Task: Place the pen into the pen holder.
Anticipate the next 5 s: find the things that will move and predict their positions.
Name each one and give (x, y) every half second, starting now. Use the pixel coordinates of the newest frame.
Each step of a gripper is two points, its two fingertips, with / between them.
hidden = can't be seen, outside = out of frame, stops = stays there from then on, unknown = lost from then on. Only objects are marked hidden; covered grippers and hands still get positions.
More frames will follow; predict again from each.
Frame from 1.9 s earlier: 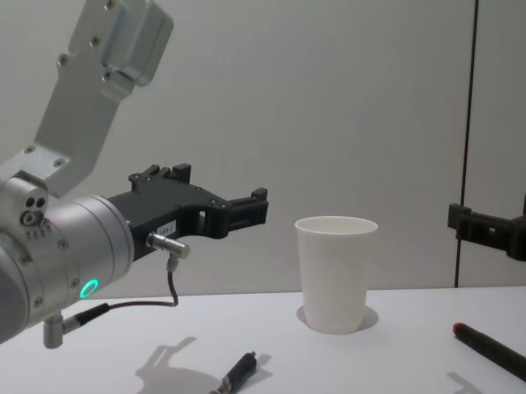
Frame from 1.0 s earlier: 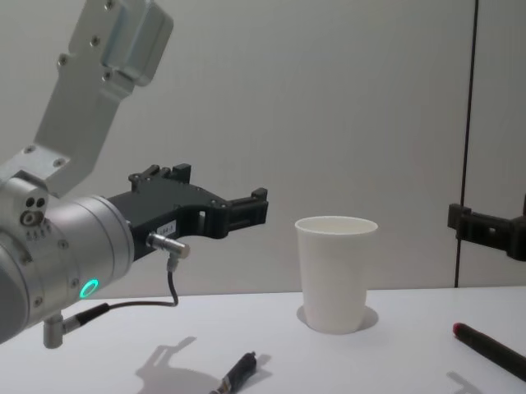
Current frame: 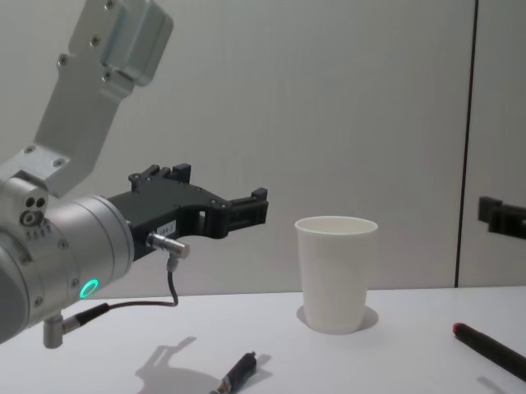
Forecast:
right gripper: (484, 209)/(524, 199) (523, 205)/(524, 199) outside (515, 277)/(524, 264) (506, 319)/(524, 305) (503, 351)/(524, 334) (482, 367)/(524, 349) (478, 370)/(524, 352) (479, 370)/(524, 352) (483, 367)/(524, 350) (488, 365)/(524, 351)

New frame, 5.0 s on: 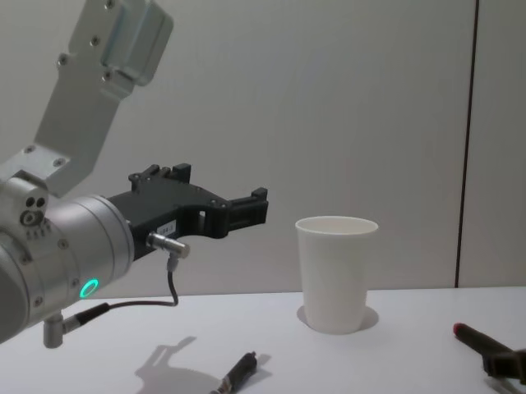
black marker with red ends: (507, 359) (507, 359) (514, 358) (514, 354) (508, 303) (483, 234) (431, 158) (384, 127) (356, 130) (337, 139) (323, 154)
right gripper: (488, 365)/(524, 351) (493, 364)/(524, 352) (506, 362)/(524, 355) (507, 358)/(524, 351) (499, 305)/(517, 297) (472, 232)/(490, 224) (418, 155)/(438, 147) (373, 122)/(392, 115) (345, 125)/(363, 118) (327, 135)/(344, 128) (313, 150)/(329, 142)

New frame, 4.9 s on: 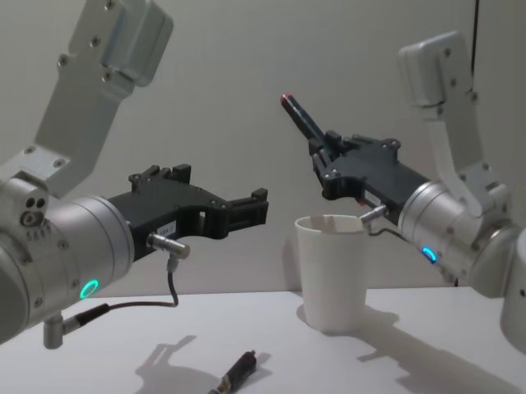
black marker with red ends: (325, 151) (313, 165) (326, 229) (327, 251) stops
left gripper: (261, 199)/(183, 173) (261, 199)/(183, 173) (261, 199)/(183, 173) (261, 199)/(183, 173) (261, 199)/(183, 173) (261, 199)/(183, 173) (261, 199)/(183, 173) (261, 199)/(183, 173) (261, 199)/(183, 173) (259, 204)/(181, 178) (254, 217)/(177, 191)
right gripper: (316, 147)/(331, 140) (302, 161)/(318, 153) (287, 170)/(318, 154) (275, 174)/(328, 148) (299, 155)/(360, 132) (330, 151)/(394, 131) (365, 160)/(433, 143) (407, 181)/(478, 168) (439, 202)/(512, 190) (453, 214)/(524, 203) (453, 214)/(524, 204)

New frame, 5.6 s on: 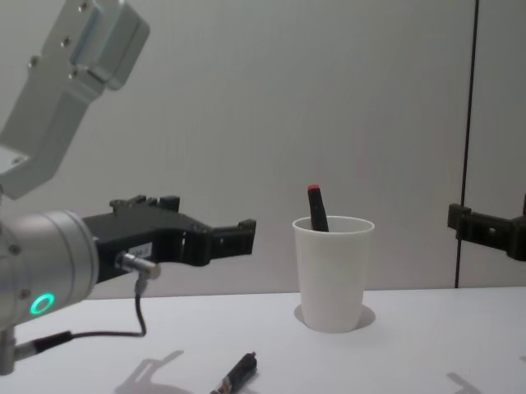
left gripper: (249, 231)/(172, 206) (234, 282)/(154, 256) (228, 329)/(143, 301) (235, 361)/(150, 332) (252, 381)/(165, 350) (261, 391)/(174, 360) (258, 392)/(172, 369) (254, 392)/(168, 380) (251, 392)/(164, 391) stops

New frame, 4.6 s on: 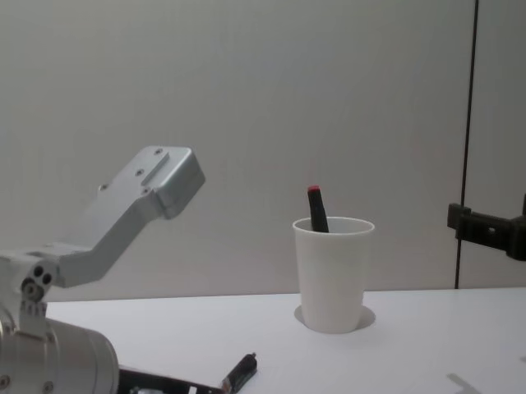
black click pen: (219, 392) (219, 392) (219, 392) (219, 392) (221, 392) (222, 392) (218, 387) (195, 325) (167, 248) (176, 188) (226, 166)
left gripper: (248, 392)/(161, 392) (247, 392)/(160, 392) (240, 392)/(173, 392) (228, 392)/(190, 392) (222, 392)/(201, 392) (217, 392)/(208, 392) (216, 392)/(206, 390) (197, 331)/(188, 326) (173, 251)/(166, 246) (183, 190)/(176, 185) (231, 168)/(225, 164)

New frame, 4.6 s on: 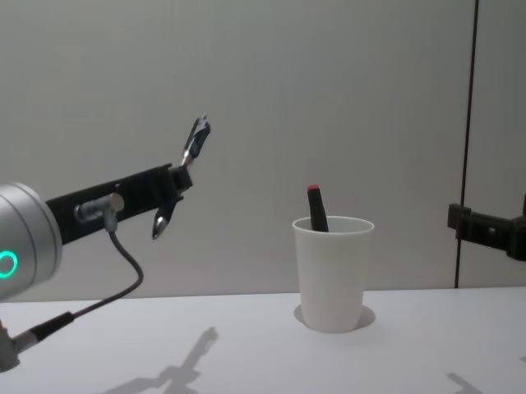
black click pen: (180, 176) (237, 163) (294, 150) (333, 166) (336, 170) (344, 170) (348, 171) stops
left gripper: (187, 179)/(180, 174) (243, 166)/(236, 161) (299, 153)/(293, 149) (338, 170)/(332, 165) (341, 176)/(335, 171) (347, 177)/(341, 172) (352, 177)/(346, 172) stops
right gripper: (454, 215)/(524, 204) (454, 215)/(524, 204) (454, 215)/(524, 204) (454, 215)/(524, 204) (454, 215)/(524, 204) (454, 215)/(524, 204) (452, 211)/(524, 202) (456, 185)/(524, 190) (461, 130)/(520, 165) (453, 73)/(495, 141) (430, 48)/(465, 133)

